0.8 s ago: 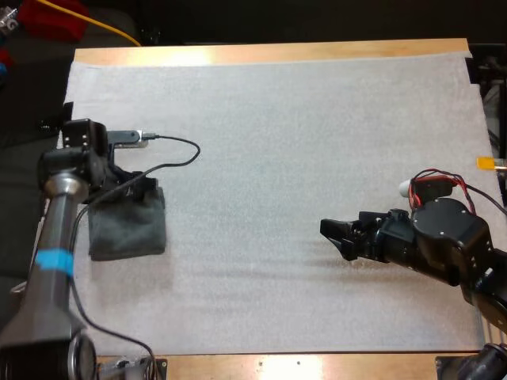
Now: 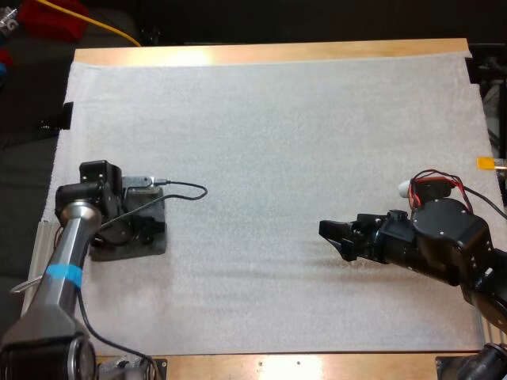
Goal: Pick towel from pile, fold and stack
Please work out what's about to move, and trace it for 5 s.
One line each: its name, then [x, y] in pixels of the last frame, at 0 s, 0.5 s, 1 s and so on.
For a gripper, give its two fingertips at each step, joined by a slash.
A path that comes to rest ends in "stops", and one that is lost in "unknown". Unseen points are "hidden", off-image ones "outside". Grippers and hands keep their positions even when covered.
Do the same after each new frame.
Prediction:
robot's left gripper: [119, 233]/[152, 226] [104, 200]/[140, 193] [101, 189]/[138, 181] [115, 186]/[153, 181] [110, 191]/[149, 186] [100, 203]/[141, 200] [79, 234]/[125, 235] [81, 291]/[128, 295] [86, 330]/[133, 336] [95, 312]/[140, 319] [107, 272]/[151, 278]
robot's right gripper: [323, 228]/[359, 209] [323, 228]/[359, 209] [330, 221]/[367, 201] [389, 189]/[433, 175] [460, 190]/outside [488, 213]/outside outside outside outside [498, 282]/outside [474, 271]/outside

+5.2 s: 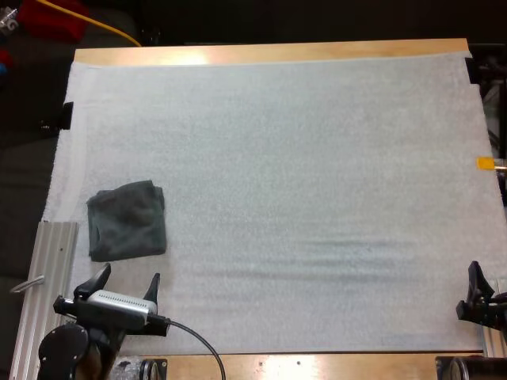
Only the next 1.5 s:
robot's left gripper: [111, 272]/[154, 277] [110, 271]/[154, 276] [123, 271]/[165, 282] [124, 271]/[166, 283]

